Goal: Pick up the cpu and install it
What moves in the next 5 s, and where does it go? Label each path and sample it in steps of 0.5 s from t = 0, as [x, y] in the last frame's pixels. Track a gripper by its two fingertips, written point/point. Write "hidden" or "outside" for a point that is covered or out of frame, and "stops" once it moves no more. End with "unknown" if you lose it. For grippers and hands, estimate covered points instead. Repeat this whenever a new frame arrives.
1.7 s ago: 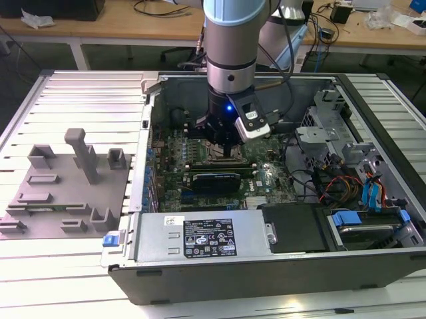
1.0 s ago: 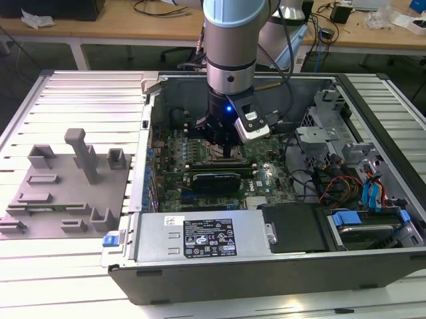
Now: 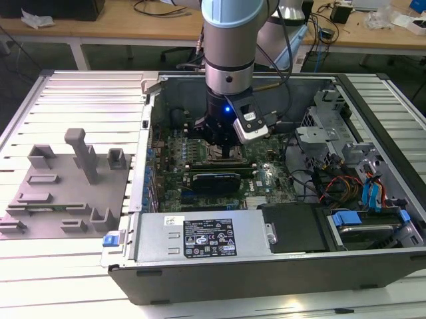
metal CPU socket retention lever: [230, 156] [228, 157] [227, 158] [225, 159] stops
gripper: [226, 156]/[225, 156] [223, 157]/[223, 157] [219, 159]/[218, 159] [215, 160]/[215, 160] [210, 161]/[210, 161] [206, 162]/[206, 162] stops

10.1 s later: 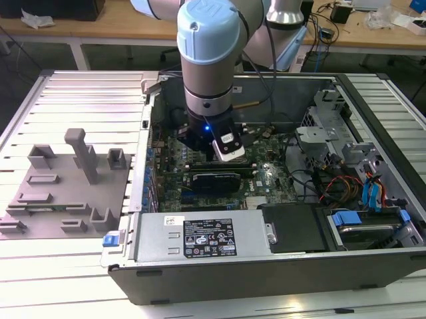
gripper: [210, 159]/[210, 159] [213, 159]/[212, 159] [213, 156]/[213, 156] [213, 150]/[213, 150] [214, 146]/[214, 146] [214, 142]/[214, 142] [216, 142]/[216, 142] [223, 142]/[223, 142] [225, 147]/[225, 147] [224, 150]/[224, 150] [218, 153]/[218, 153]

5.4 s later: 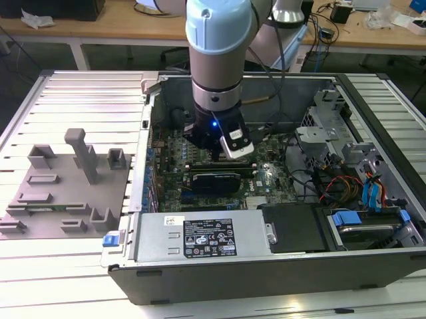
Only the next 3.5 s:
gripper: [216, 158]/[216, 158] [211, 161]/[211, 161] [208, 161]/[208, 161] [208, 162]/[207, 162] [207, 161]/[207, 161] [208, 159]/[207, 159] [210, 154]/[210, 154] [222, 156]/[222, 156]

